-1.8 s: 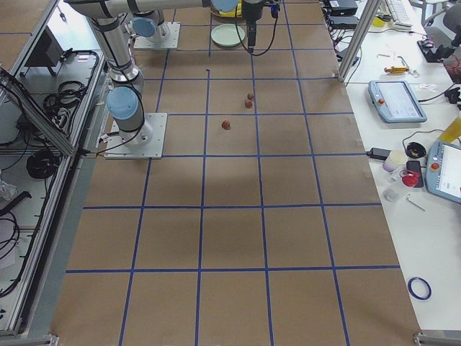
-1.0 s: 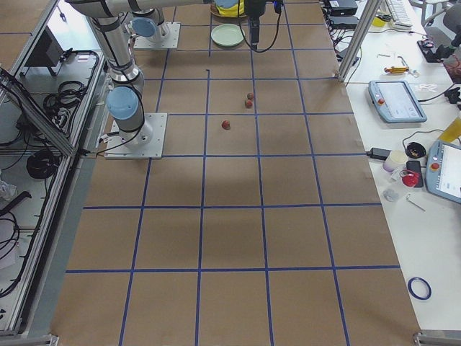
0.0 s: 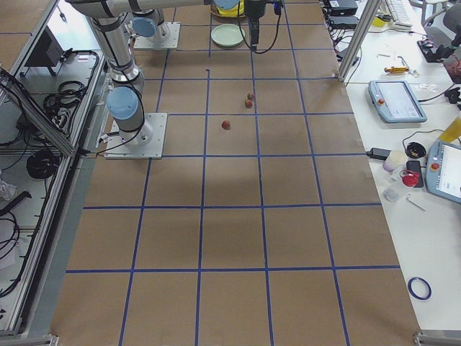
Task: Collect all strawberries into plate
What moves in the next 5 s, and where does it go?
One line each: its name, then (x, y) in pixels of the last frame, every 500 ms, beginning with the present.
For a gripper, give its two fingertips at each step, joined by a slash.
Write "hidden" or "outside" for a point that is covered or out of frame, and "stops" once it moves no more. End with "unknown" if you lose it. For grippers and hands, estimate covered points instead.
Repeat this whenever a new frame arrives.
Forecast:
red strawberry: (226, 125) (226, 125) (226, 125) (226, 125) (226, 125) (226, 124) (234, 118) (237, 107) (238, 92) (239, 78) (239, 73)
robot's right gripper: (253, 37)/(254, 51) (247, 62)/(248, 74) (238, 97)/(239, 110) (227, 110)/(229, 124) (225, 116)/(228, 129) (224, 121)/(226, 129) (229, 120)/(230, 125) (243, 93)/(243, 98) (244, 74)/(243, 79) (240, 71)/(239, 76) (239, 70)/(237, 78)

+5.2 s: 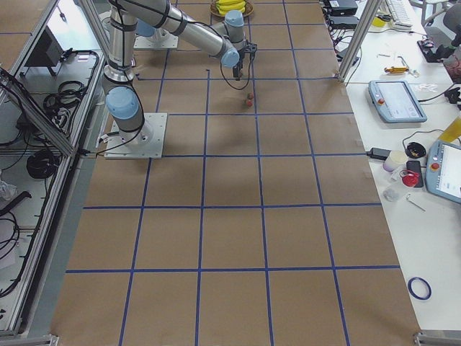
red strawberry: (250, 96) (250, 96) (250, 96) (249, 91) (248, 80) (246, 71) (242, 68) (237, 65) (236, 65) hidden hidden
robot's right gripper: (241, 70)/(238, 81) (251, 81)/(247, 93) (252, 86)/(249, 98) (250, 92)/(247, 100) (251, 91)/(250, 95) (245, 68)/(244, 72) (234, 62)/(233, 66) (234, 59)/(233, 65) (241, 65)/(238, 75) (246, 90)/(243, 100) (247, 98)/(245, 108)

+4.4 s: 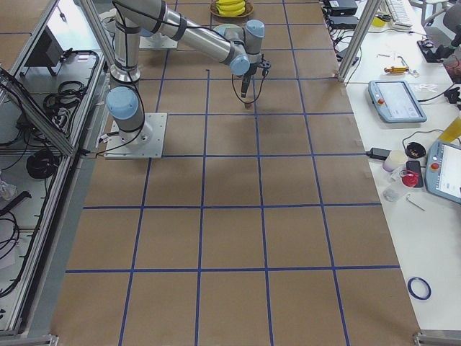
red strawberry: (248, 104) (250, 102) (252, 101) (249, 87) (242, 62) (238, 53) (237, 54) (235, 56) hidden (235, 56) (235, 56)
robot's right gripper: (246, 86)/(243, 96) (246, 97)/(244, 108) (247, 102)/(246, 107) (256, 88)/(255, 92) (245, 58)/(243, 62) (235, 49)/(234, 54) (233, 51)/(232, 58) (231, 51)/(230, 62) (232, 67)/(231, 79) (236, 67)/(237, 80) (237, 50)/(238, 63)

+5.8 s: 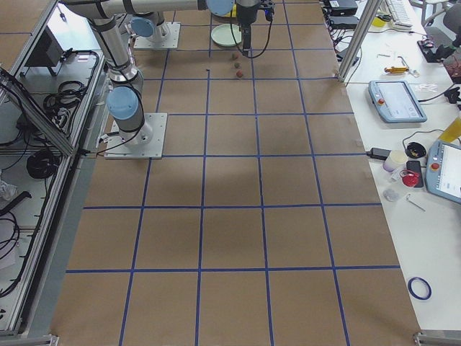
red strawberry: (236, 65) (236, 65) (236, 65) (236, 65) (236, 65) (236, 65) (236, 65) (236, 65) (236, 65) (236, 65) (235, 52)
red strawberry: (235, 56) (235, 56) (235, 56) (235, 55) (230, 46) (224, 37) (221, 36) stops
robot's left gripper: (241, 22)/(241, 31) (237, 37)/(237, 47) (235, 48)/(236, 56) (235, 53)/(235, 57) (235, 39)/(234, 43) (224, 36)/(223, 40) (228, 32)/(226, 42) (238, 41)/(239, 51) (241, 53)/(243, 63) (237, 60)/(238, 67) (240, 51)/(240, 56)

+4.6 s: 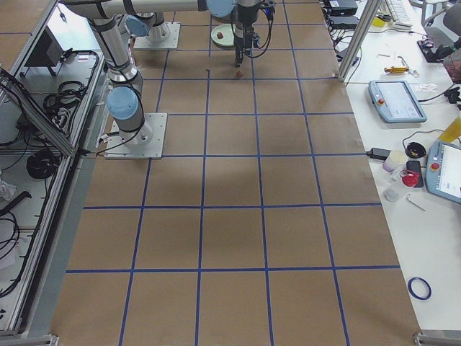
red strawberry: (239, 74) (239, 74) (239, 74) (239, 74) (239, 74) (239, 74) (239, 74) (238, 66) (236, 53) (233, 41) (232, 39)
red strawberry: (236, 65) (235, 50) (233, 37) (232, 36) stops
robot's left gripper: (237, 60)/(238, 66) (240, 49)/(241, 53) (232, 34)/(232, 38) (229, 32)/(229, 41) (239, 46)/(242, 57) (242, 60)/(245, 69) (241, 67)/(244, 75) (242, 69)/(244, 75) (243, 59)/(243, 61) (237, 39)/(237, 42) (234, 33)/(234, 39)

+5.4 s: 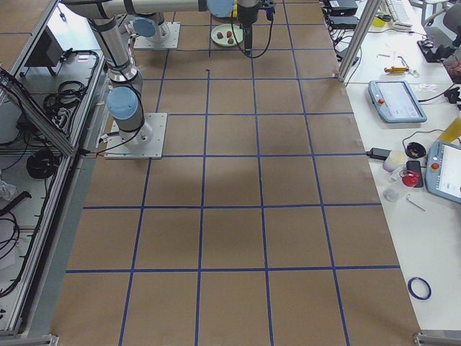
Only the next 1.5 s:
robot's left gripper: (240, 20)/(241, 29) outside/(247, 2) outside outside

